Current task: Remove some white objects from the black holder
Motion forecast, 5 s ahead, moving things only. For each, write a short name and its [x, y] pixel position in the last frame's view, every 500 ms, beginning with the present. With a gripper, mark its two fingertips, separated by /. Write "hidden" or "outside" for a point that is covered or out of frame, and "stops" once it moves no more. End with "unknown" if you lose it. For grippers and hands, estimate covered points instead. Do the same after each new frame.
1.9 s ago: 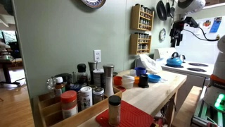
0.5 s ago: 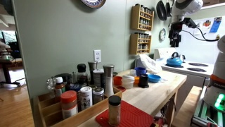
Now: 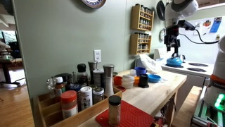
gripper: [176, 53]/[169, 52] [176, 53]/[169, 52] [168, 56]/[160, 54] [152, 62]/[142, 59] [151, 69]/[141, 67] [153, 74]/[142, 73] [152, 77]/[141, 75] [150, 78]/[139, 75] stops

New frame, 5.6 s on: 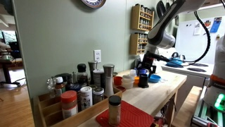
gripper: [148, 78]/[138, 75] [148, 78]/[138, 75] [148, 77]/[138, 74] [147, 76]/[137, 73] [147, 75]/[137, 72] [147, 74]/[137, 71] [146, 75]/[137, 71] [144, 75]/[138, 72] [143, 73]/[138, 71] [143, 73]/[139, 71] [143, 73]/[140, 72]

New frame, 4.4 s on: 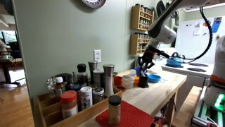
white round disc: [143, 75] [143, 75] [143, 75] [143, 74] [147, 71] [150, 68] [154, 70] [158, 75] [157, 78] [154, 79] [152, 81]
white round disc: [144, 75] [144, 75] [143, 75] [144, 74] [147, 71] [150, 68] [154, 70] [159, 75] [158, 78] [155, 79] [153, 81]
gripper: [142, 73]/[139, 71] [143, 73]/[140, 72] [142, 72]/[142, 72] [143, 71]/[142, 71] [143, 66]/[143, 66] [147, 63]/[147, 63] [156, 68]/[155, 68] [158, 74]/[158, 74] [158, 74]/[158, 74] [153, 75]/[153, 75] [151, 78]/[151, 78]

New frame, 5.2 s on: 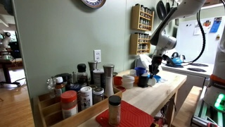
white round disc: [152, 82] [152, 83] [152, 83] [152, 82] [152, 83] [152, 83] [151, 81] [151, 80] [153, 88] stops
gripper: [151, 79]/[151, 78] [151, 81]/[151, 81] [151, 81]/[151, 81] [151, 79]/[151, 79] [151, 80]/[151, 80] [152, 81]/[152, 81] [152, 79]/[149, 78] [153, 77]/[149, 75] [153, 76]/[149, 74] [153, 75]/[149, 72] [154, 74]/[150, 72]

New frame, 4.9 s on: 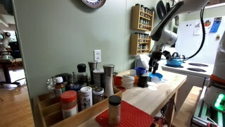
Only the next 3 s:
white round disc: [155, 80] [155, 80] [155, 80] [155, 80] [155, 81] [152, 84] [152, 84]
gripper: [153, 74]/[150, 72] [155, 73]/[152, 72] [157, 75]/[153, 74] [158, 78]/[154, 76] [157, 79]/[154, 77] [156, 80]/[153, 77] [154, 73]/[152, 71]

